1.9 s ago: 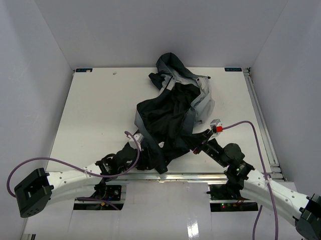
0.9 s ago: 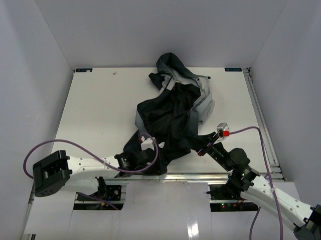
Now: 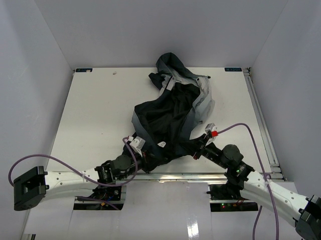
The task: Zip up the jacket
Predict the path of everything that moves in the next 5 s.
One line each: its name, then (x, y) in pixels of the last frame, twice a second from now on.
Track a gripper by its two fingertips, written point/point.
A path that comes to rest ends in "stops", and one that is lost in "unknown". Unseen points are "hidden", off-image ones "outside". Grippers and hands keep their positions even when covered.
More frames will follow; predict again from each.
robot's left gripper: (162, 159)/(162, 159) (161, 153)/(166, 159) (160, 157)/(165, 160) (162, 161)/(170, 162) (161, 166)/(165, 166) (161, 161)/(161, 161) (158, 154)/(158, 154) (161, 154)/(161, 154) stops
robot's right gripper: (179, 142)/(179, 142) (175, 148)/(175, 147) (176, 147)/(176, 147) (179, 142)/(180, 142) (183, 142)/(183, 142) (180, 146)/(180, 146) (176, 149)/(176, 149) (175, 151)/(175, 151) stops

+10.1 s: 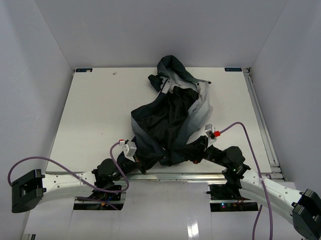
robot's left gripper: (163, 155)/(163, 155) (163, 155)/(163, 155) (163, 156)/(163, 156) (164, 157)/(164, 157) (166, 160)/(166, 160) (166, 162)/(166, 162) (166, 161)/(167, 165) (164, 162)/(167, 169) (164, 163)/(168, 170) (164, 162)/(168, 169) (166, 162)/(168, 166)

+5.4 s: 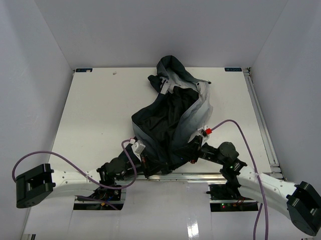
robot's right gripper: (173, 150)/(173, 150) (170, 150)/(170, 150) (170, 149)/(170, 149) (171, 149)/(171, 149) (172, 147)/(172, 147) (172, 146)/(172, 146) (171, 147)/(172, 147) (173, 140)/(180, 134) (174, 137)/(185, 128) (171, 174)/(175, 163) (170, 179)/(172, 168)

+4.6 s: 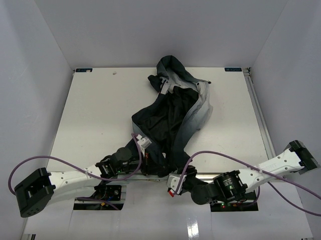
robot's right gripper: (171, 175)/(175, 164) (169, 180)/(171, 168) (168, 179)/(169, 168) (167, 176)/(168, 167) (167, 174)/(168, 166) (166, 171)/(167, 166) (167, 169)/(167, 168) (167, 168)/(168, 166) (167, 169)/(167, 167) (166, 168)/(166, 168) (165, 157)/(165, 157)

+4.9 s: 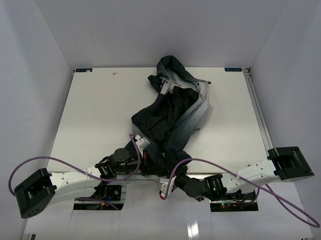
robot's left gripper: (163, 170)/(163, 170) (162, 165)/(163, 166) (156, 162)/(160, 166) (159, 163)/(159, 163) (158, 159)/(158, 159) (152, 163)/(157, 167) (153, 163)/(157, 165) (148, 155)/(155, 158) (144, 148)/(151, 151) (145, 146)/(152, 150) (141, 144)/(150, 147)
robot's right gripper: (166, 163)/(166, 163) (162, 158)/(162, 158) (159, 159)/(159, 159) (157, 160)/(157, 160) (154, 151)/(154, 151) (154, 153)/(154, 153) (154, 154)/(154, 154) (152, 149)/(152, 149) (147, 144)/(147, 144) stops

